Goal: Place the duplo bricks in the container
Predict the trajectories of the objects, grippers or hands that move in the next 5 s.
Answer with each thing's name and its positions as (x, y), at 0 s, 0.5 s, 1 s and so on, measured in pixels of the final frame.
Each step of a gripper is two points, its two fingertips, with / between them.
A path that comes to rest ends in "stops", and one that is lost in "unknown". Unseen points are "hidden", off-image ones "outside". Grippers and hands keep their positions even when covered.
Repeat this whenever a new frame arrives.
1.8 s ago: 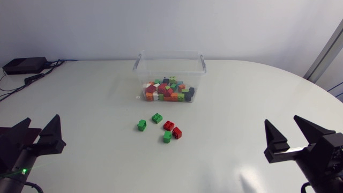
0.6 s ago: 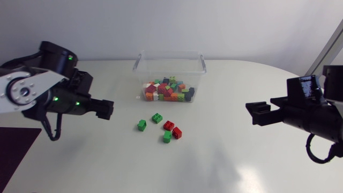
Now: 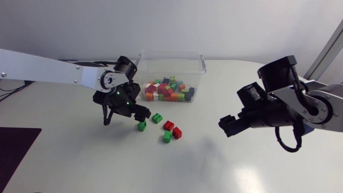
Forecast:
green duplo brick: (142, 125) (141, 126) (140, 119) (139, 113) (136, 97) (134, 78) hidden hidden hidden (157, 83) (157, 83)
red duplo brick: (177, 133) (177, 133) (177, 133) (177, 133) (177, 133) (181, 133) (190, 112) (195, 91) (191, 76) (187, 61) (183, 73)
robot's left gripper: (130, 118)/(144, 123) (136, 123)/(146, 127) (139, 128)/(145, 131) (138, 118)/(143, 120) (133, 96)/(138, 98) (133, 80)/(138, 81) (147, 50)/(152, 51) (148, 56)/(159, 58) (126, 60)/(145, 67) (132, 99)/(146, 111) (145, 106)/(157, 117)
robot's right gripper: (218, 128)/(238, 119) (206, 130)/(225, 120) (193, 134)/(210, 122) (175, 143)/(191, 129) (173, 140)/(186, 128) (177, 136)/(181, 132) (187, 112)/(191, 110) (187, 83)/(192, 81) (184, 61)/(189, 59) (180, 55)/(185, 54) (181, 49)/(200, 45)

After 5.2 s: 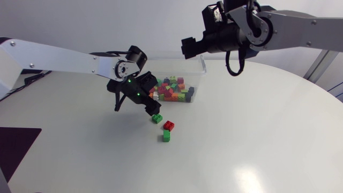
green duplo brick: (157, 83) (157, 83) (157, 83) (157, 83) (157, 83) (157, 83) (157, 83) (157, 83) (159, 83) (163, 84) (165, 84)
green duplo brick: (157, 118) (157, 118) (157, 118) (148, 107) (131, 87) (129, 67) (140, 55) (151, 63) (159, 81) (156, 80) (154, 80)
red duplo brick: (169, 126) (169, 126) (169, 126) (169, 126) hidden (169, 127) (172, 128) (180, 121) (189, 94) (190, 59) (186, 45)
robot's left gripper: (147, 105)/(159, 116) (151, 112)/(160, 122) (154, 119)/(159, 124) (145, 111)/(149, 114) (127, 96)/(132, 99) (123, 73)/(128, 76) (139, 57)/(145, 59) (148, 53)/(154, 55) (146, 64)/(161, 71) (145, 104)/(154, 123) (158, 125)/(158, 148)
robot's right gripper: (182, 52)/(203, 46) (181, 83)/(202, 73) (177, 104)/(196, 92) (167, 124)/(181, 111) (166, 132)/(178, 117) (164, 132)/(173, 119) (167, 131)/(170, 126) (175, 127)/(179, 122) (190, 90)/(196, 86) (187, 53)/(194, 51) (180, 43)/(187, 41)

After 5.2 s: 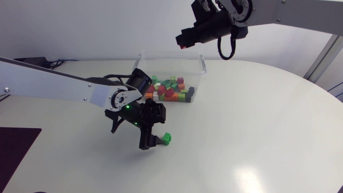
green duplo brick: (167, 139) (167, 139) (167, 139) (167, 139) (167, 139) (166, 139) (164, 140) (162, 127) (159, 92) (156, 52) hidden
red duplo brick: (183, 45) (178, 73) (176, 90) stops
robot's left gripper: (164, 125)/(162, 147) (168, 131)/(162, 151) (170, 133)/(164, 150) (171, 137)/(166, 149) (170, 139)/(167, 147) (165, 138)/(160, 150) (166, 141)/(162, 151) (164, 140)/(161, 147) (161, 94)/(161, 101) (161, 54)/(165, 60) (160, 48)/(166, 52)
robot's right gripper: (178, 45)/(185, 43) (170, 51)/(184, 47) (179, 50)/(198, 44) (207, 57)/(228, 51) (228, 73)/(251, 67) (238, 84)/(261, 78) (255, 91)/(281, 85) (278, 92)/(308, 87) (280, 99)/(312, 95) (274, 107)/(305, 104) (267, 117)/(299, 111)

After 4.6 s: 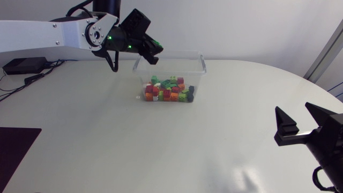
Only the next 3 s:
green duplo brick: (155, 44) hidden (176, 83) stops
robot's left gripper: (158, 46)/(163, 52) (161, 51)/(166, 55) (156, 55)/(168, 63) (128, 26)/(150, 37) (76, 36)/(105, 50) (47, 71)/(80, 81) (37, 96)/(70, 102)
robot's right gripper: (272, 109)/(303, 106) (267, 119)/(299, 112) (266, 123)/(298, 116) (269, 122)/(303, 114) (271, 123)/(305, 115) (272, 123)/(307, 116) (271, 121)/(304, 118)

